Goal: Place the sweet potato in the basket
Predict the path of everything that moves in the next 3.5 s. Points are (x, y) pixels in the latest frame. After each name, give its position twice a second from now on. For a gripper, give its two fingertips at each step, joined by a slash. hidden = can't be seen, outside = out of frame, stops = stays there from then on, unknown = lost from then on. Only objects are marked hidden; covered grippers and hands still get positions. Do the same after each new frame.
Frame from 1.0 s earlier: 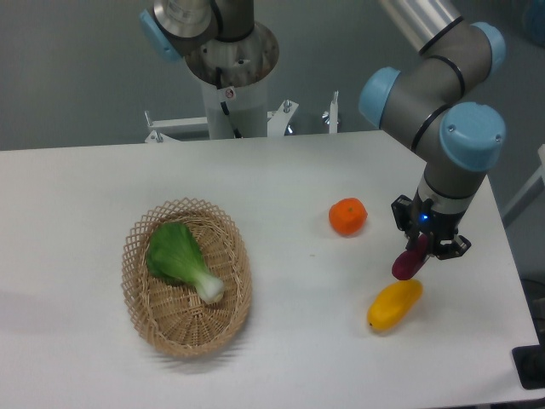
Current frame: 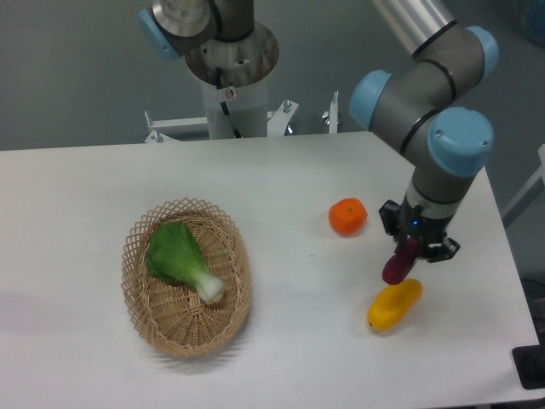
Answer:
purple sweet potato: (401, 260) (346, 279) (281, 297) (223, 308) (180, 311) (176, 315) stops
gripper: (418, 256)/(407, 249) (359, 274)/(349, 267) (289, 293)/(281, 285) (233, 305)/(225, 296) (191, 309)/(183, 300) (191, 329)/(163, 291) (192, 333)/(163, 296) (256, 328)/(220, 295)

